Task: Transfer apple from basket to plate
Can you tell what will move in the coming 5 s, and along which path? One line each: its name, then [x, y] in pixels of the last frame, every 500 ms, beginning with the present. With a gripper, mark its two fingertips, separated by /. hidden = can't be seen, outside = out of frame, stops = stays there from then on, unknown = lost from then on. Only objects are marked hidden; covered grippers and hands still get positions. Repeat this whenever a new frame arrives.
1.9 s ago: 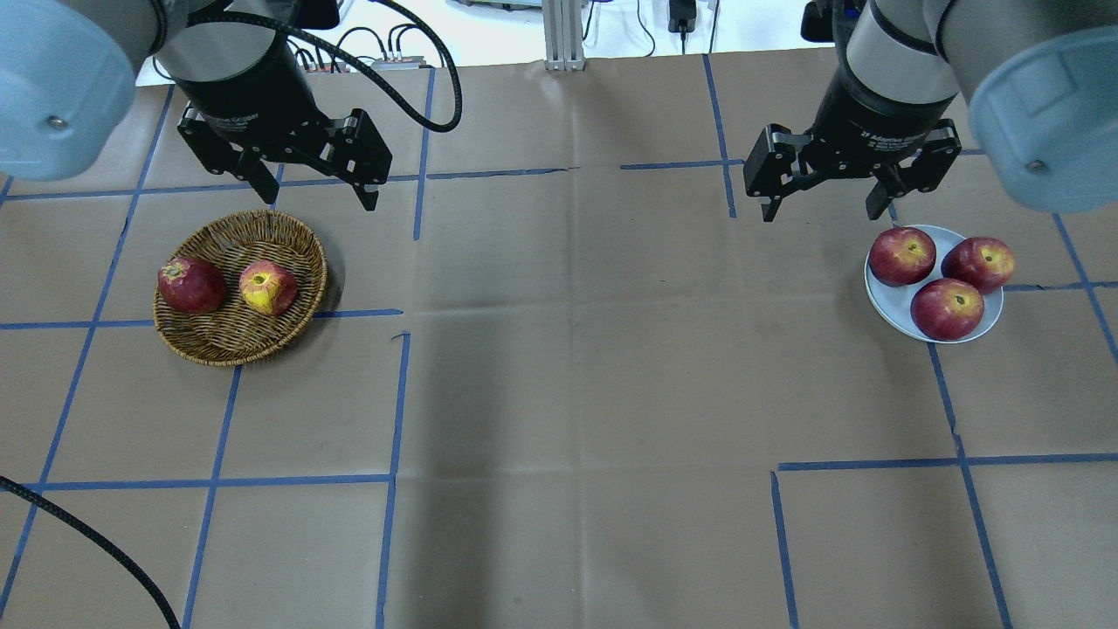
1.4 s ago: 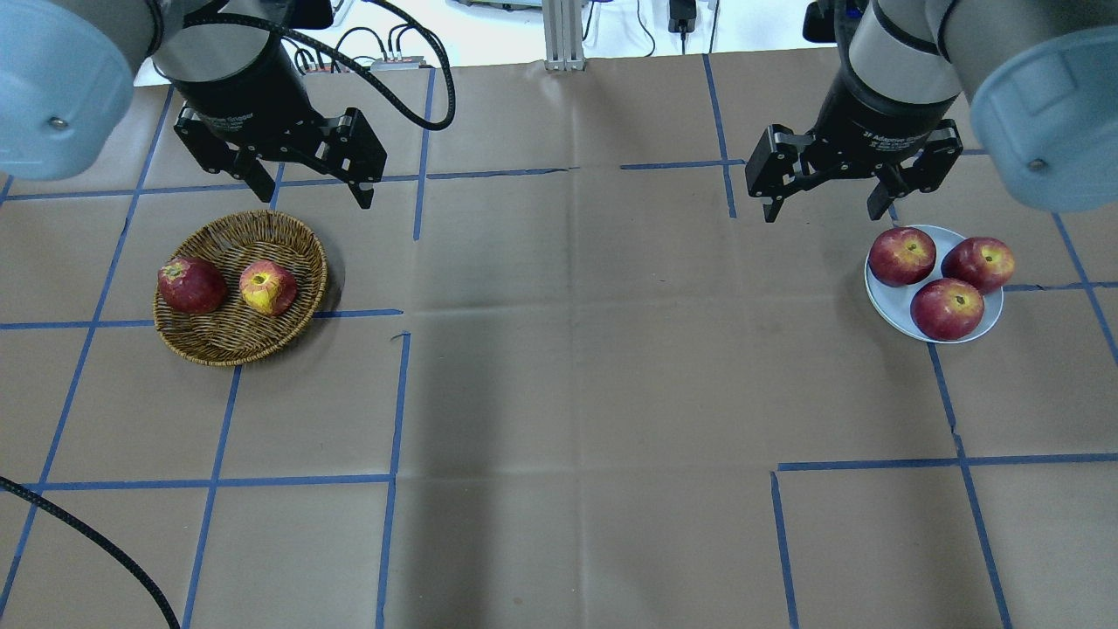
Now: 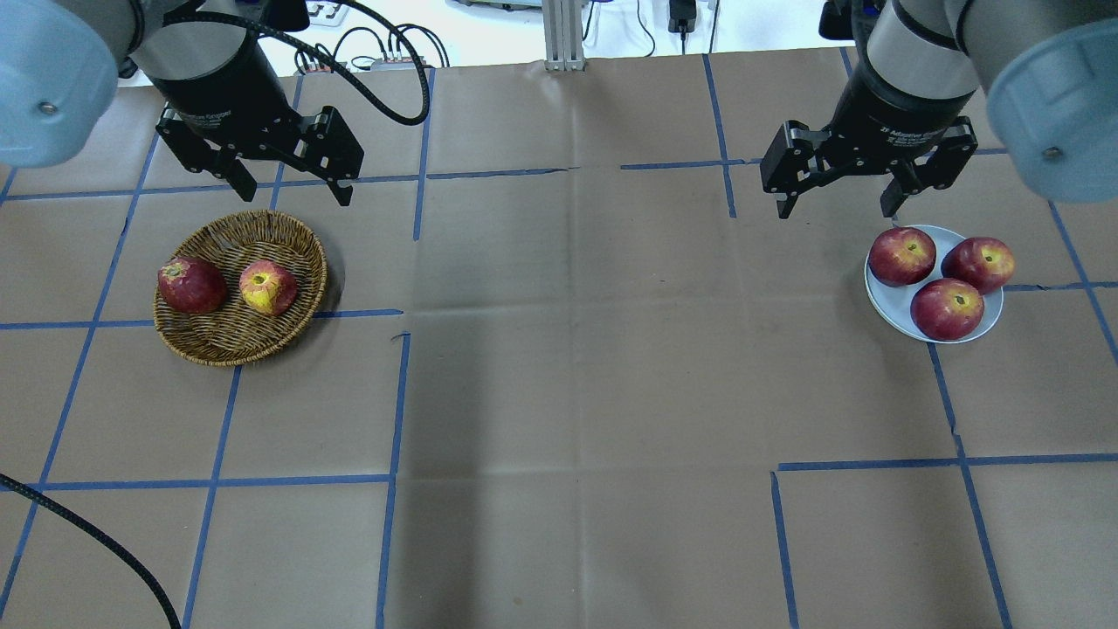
red-yellow apple: [267, 287] [267, 287] [267, 287] [267, 287] [267, 286] [267, 283] [267, 280] [303, 259] [400, 248] [510, 259] [554, 269]
robot's left gripper: [257, 195]/[344, 199] [241, 200]/[315, 212] [236, 222]/[295, 243] [230, 250]/[282, 268] [239, 263]/[288, 280] [245, 280]/[294, 296] [255, 287]/[290, 298] [273, 253]/[304, 261] [392, 246]/[426, 251] [498, 267]/[532, 271] [559, 260]/[591, 264]

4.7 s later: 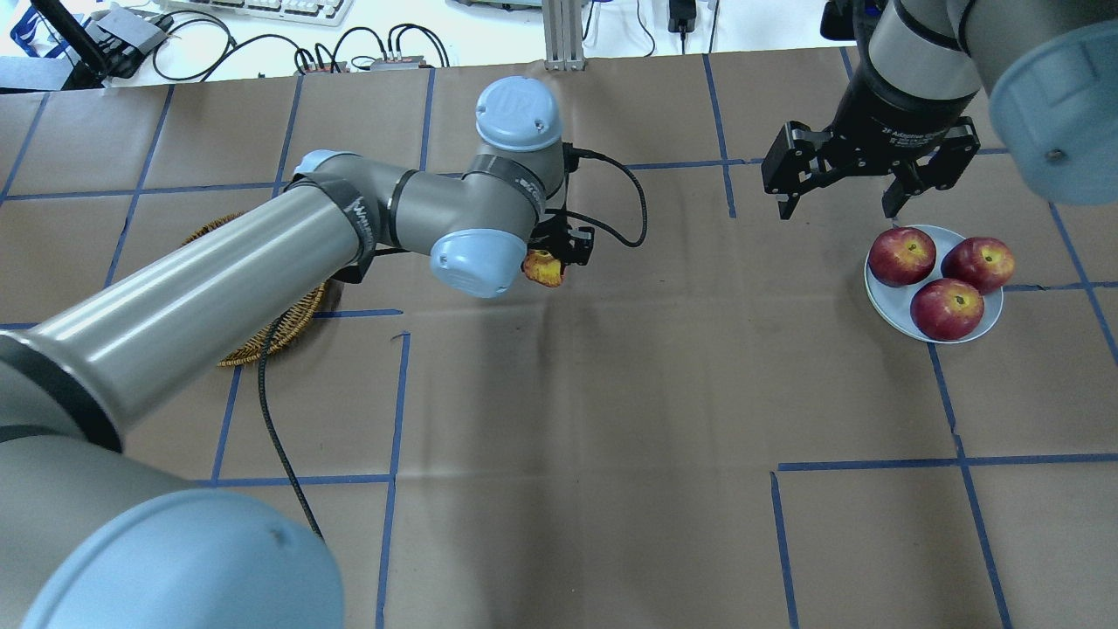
red-yellow apple: [545, 264] [559, 272] [573, 281] stops
robot's left gripper: [525, 264]/[558, 267] [567, 264]/[598, 268] [562, 287]/[594, 291] [549, 285]/[598, 292] [520, 262]/[586, 270] [364, 235]/[446, 245] [214, 267]/[308, 273] [202, 281]/[298, 286] [211, 285]/[306, 291] [225, 286]/[318, 294] [226, 288]/[320, 297]
robot's right gripper: [786, 211]/[881, 210] [785, 207]/[880, 206] [780, 207]/[875, 208] [772, 210]/[866, 211] [772, 212]/[865, 213] [769, 208]/[862, 210] [717, 191]/[808, 195] [595, 183]/[676, 184] [560, 214]/[630, 214] [552, 253]/[615, 252] [553, 274]/[612, 273]

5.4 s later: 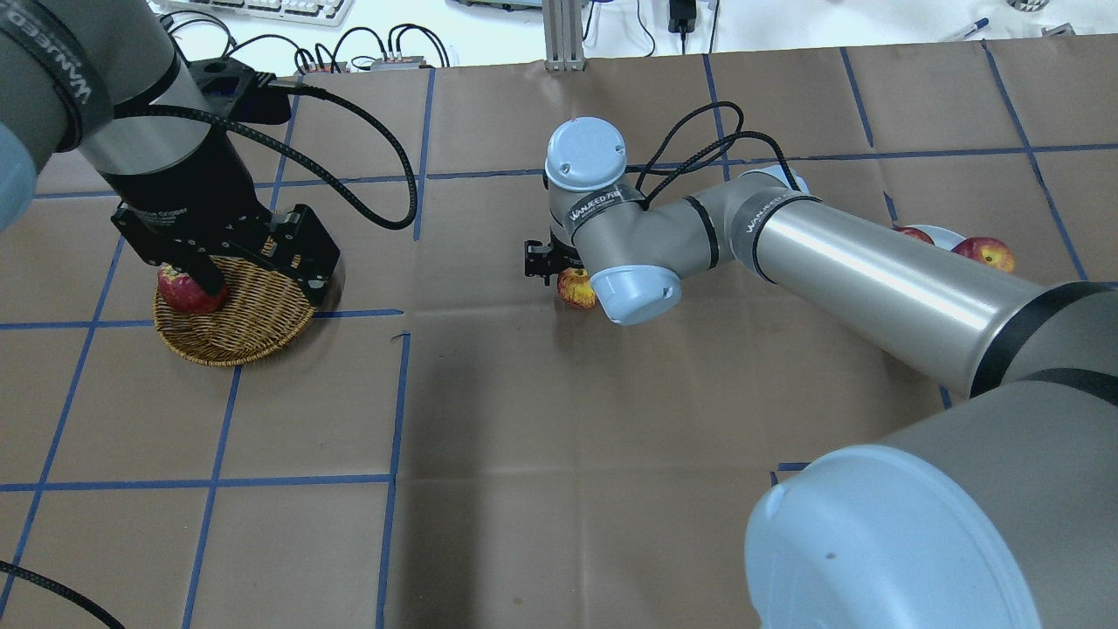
red-yellow apple: [580, 281] [584, 276] [606, 231] [766, 172] [917, 181] [972, 218] [970, 247] [973, 252] [966, 252] stops
robot's right gripper: [552, 277]/[608, 275] [565, 276]/[597, 275] [581, 227]/[616, 228] [727, 163]/[767, 163] [899, 171]/[938, 166] [945, 231]/[980, 224] [936, 249]/[970, 243] [948, 253]/[982, 248] [937, 247]/[971, 242] [939, 225]/[1005, 215] [938, 180]/[1014, 172]

